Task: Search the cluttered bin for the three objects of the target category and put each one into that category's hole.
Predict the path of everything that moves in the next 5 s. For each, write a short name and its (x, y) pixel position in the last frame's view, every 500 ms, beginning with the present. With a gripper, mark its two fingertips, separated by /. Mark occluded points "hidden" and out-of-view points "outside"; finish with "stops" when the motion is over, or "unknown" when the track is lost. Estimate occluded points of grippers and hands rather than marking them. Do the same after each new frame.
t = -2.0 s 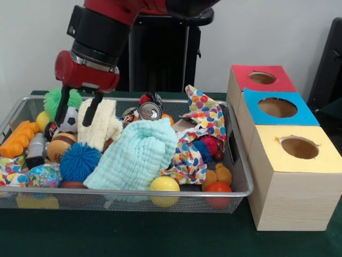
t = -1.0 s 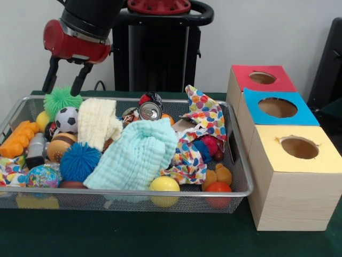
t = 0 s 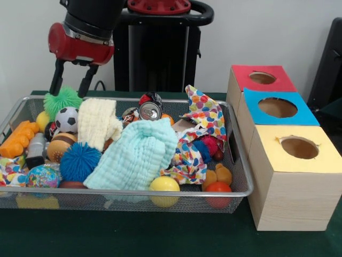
blue spiky ball: (81, 163) (81, 163) (81, 163) (81, 163) (81, 163) (80, 164) (76, 165) (76, 164) (78, 160) (80, 157) (79, 150)
gripper: (76, 96)/(56, 95) (88, 104)/(68, 103) (97, 114)/(77, 113) (91, 126)/(70, 123) (97, 142)/(77, 141) (103, 154)/(83, 155) (97, 167)/(76, 166) (88, 175)/(67, 173) (93, 177)/(73, 176) (90, 170)/(90, 170) (85, 162)/(85, 162)

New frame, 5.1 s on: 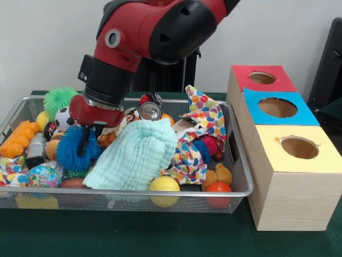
blue spiky ball: (79, 149) (87, 132) (109, 117) (125, 104) (133, 97) (129, 97) (117, 99) stops
cream cloth: (102, 125) (105, 119) (112, 115) (119, 110) (121, 109) stops
gripper: (84, 159)/(84, 159) (88, 142)/(88, 142) (116, 128)/(116, 128) (135, 110)/(135, 110) (138, 104)/(138, 104) (143, 102)/(134, 106) (145, 100)/(130, 106) (137, 106)/(122, 111) (126, 118)/(109, 120) (97, 123)/(77, 122) (86, 129)/(66, 127)

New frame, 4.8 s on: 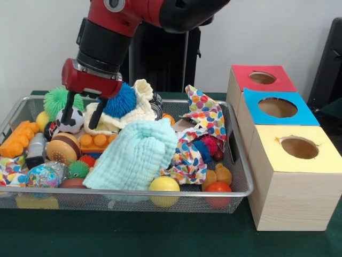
toy hamburger: (64, 149) (64, 149) (64, 149) (63, 149) (63, 150) (63, 150) (63, 149) (60, 148) (55, 146) (53, 146) (53, 149)
gripper: (87, 127)/(67, 124) (85, 135)/(65, 132) (78, 152)/(58, 150) (63, 163)/(44, 160) (60, 166)/(41, 164) (66, 165)/(46, 163) (77, 166)/(60, 165) (76, 157)/(66, 160) (70, 158)/(62, 162) (67, 162)/(55, 164) (59, 171)/(41, 170)

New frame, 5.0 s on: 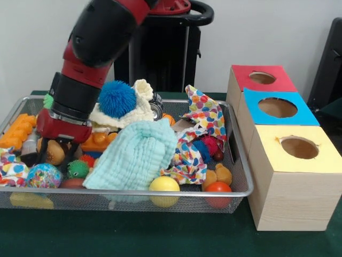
crushed clear plastic bottle: (53, 176) (60, 178) (62, 179) (58, 182) stops
globe ball: (44, 179) (49, 180) (52, 180) (43, 180) stops
green and red spiky caterpillar toy: (83, 165) (88, 164) (91, 164) (89, 165) stops
gripper: (59, 171)/(41, 170) (71, 175)/(55, 176) (77, 176)/(62, 176) (69, 177)/(69, 177) (72, 178)/(72, 178) (85, 168)/(85, 168) (96, 153)/(96, 153) (80, 151)/(80, 151) (73, 149)/(73, 149) (55, 151)/(55, 151) (48, 162)/(48, 162)

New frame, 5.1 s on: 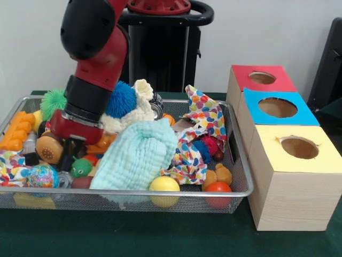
crushed clear plastic bottle: (59, 181) (65, 179) (67, 179) (68, 178) (71, 177) (72, 176) (71, 176) (71, 175) (71, 171) (70, 168) (68, 171)
small soccer ball: hidden (73, 135) (78, 157) (78, 155) (78, 152) (79, 152) (77, 153) (77, 154) (80, 150) stops
globe ball: (42, 180) (44, 176) (50, 182) (53, 182) (58, 183) (59, 183) (58, 184) (56, 183) (52, 182) (49, 181) (43, 180)
mint green cloth: (136, 158) (145, 157) stops
green and red spiky caterpillar toy: (87, 164) (103, 164) (103, 164) (101, 163) (99, 161) (99, 161) (98, 163) stops
gripper: (60, 169)/(60, 169) (94, 182)/(94, 182) (92, 181)/(92, 181) (89, 172)/(89, 172) (85, 162)/(85, 162) (87, 161)/(74, 163) (77, 165)/(59, 164) (80, 174)/(61, 171) (84, 165)/(68, 165) (81, 166)/(66, 165) (78, 177)/(60, 173)

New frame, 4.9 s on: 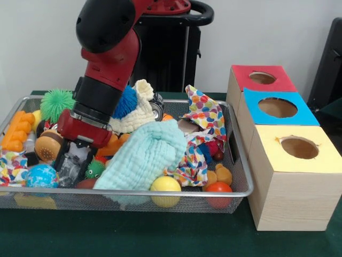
crushed clear plastic bottle: (68, 171) (68, 172) (68, 171) (67, 161) (64, 144) (57, 122) (63, 98) (97, 83) (123, 79) (137, 81) (154, 81)
globe ball: (42, 180) (47, 181) (47, 181) (56, 182) (58, 175) (60, 170) stops
gripper: (77, 176)/(59, 172) (78, 180)/(68, 178) (77, 179)/(67, 177) (77, 169)/(68, 168) (77, 153)/(67, 151) (69, 128)/(58, 125) (72, 101)/(62, 98) (110, 82)/(99, 82) (136, 76)/(125, 78) (149, 76)/(138, 80) (166, 76)/(154, 80)

